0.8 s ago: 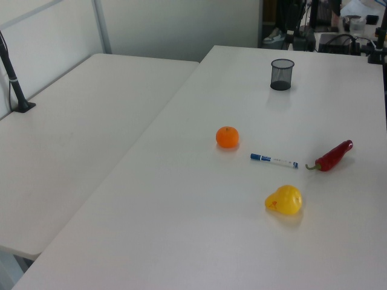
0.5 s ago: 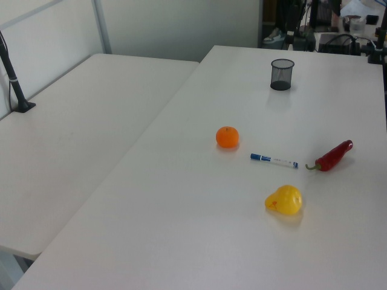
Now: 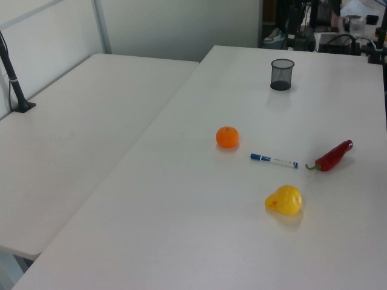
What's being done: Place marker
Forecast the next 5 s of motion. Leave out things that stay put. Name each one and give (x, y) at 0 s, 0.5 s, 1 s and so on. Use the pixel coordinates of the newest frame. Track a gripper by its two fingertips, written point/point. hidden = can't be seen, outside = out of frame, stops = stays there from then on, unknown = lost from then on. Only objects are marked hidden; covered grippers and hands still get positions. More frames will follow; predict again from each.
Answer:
blue and white marker: (274, 161) (274, 161) (274, 161) (274, 161) (274, 161) (275, 160) (275, 159) (274, 150) (283, 113) (301, 70) (308, 59)
black robot gripper: (290, 47)/(292, 38) (289, 74)/(290, 63) (277, 106)/(278, 94) (264, 138)/(266, 124) (257, 158)/(258, 146) (258, 159)/(259, 151) (259, 159)/(259, 155) (258, 150)/(257, 146) (267, 112)/(267, 108) (284, 69)/(284, 65) (291, 58)/(291, 54)

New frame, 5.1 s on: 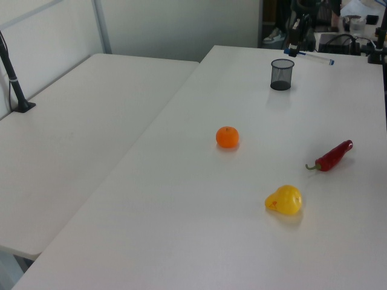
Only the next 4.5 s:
blue and white marker: (309, 57) (306, 43) (299, 36) (288, 40) (282, 41) (281, 55) (281, 67) stops
black robot gripper: (292, 56)/(293, 52) (291, 37)/(292, 34) (286, 28)/(288, 25) (279, 30)/(280, 27) (276, 29)/(278, 28) (275, 43)/(276, 40) (272, 51)/(275, 44) (272, 45)/(275, 38) (278, 25)/(280, 20) (277, 9)/(280, 4)

